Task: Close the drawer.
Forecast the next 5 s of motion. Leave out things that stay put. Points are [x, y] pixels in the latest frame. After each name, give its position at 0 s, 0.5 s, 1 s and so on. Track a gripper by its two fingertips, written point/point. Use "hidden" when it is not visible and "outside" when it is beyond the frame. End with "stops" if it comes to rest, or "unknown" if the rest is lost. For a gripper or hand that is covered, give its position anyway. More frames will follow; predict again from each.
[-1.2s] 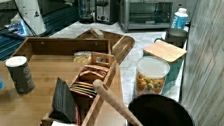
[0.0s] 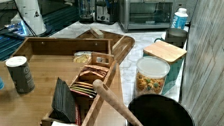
wooden drawer: [64, 57] [64, 57] [64, 57] [64, 57] [64, 57] [62, 62] [59, 66] hidden hidden hidden hidden
yellow snack packet: [83, 58] [83, 58] [83, 58] [83, 58] [83, 58] [81, 62] [80, 67] hidden hidden hidden hidden
black robot gripper: [109, 14]/[110, 12] [100, 22]/[101, 20] [91, 30]/[92, 28] [84, 36]/[86, 35] [79, 42]/[81, 41] [78, 47]/[79, 45] [76, 51]/[77, 49] [75, 56]/[76, 54] [73, 61]/[74, 59] [72, 66]/[73, 64] [72, 68]/[73, 65]

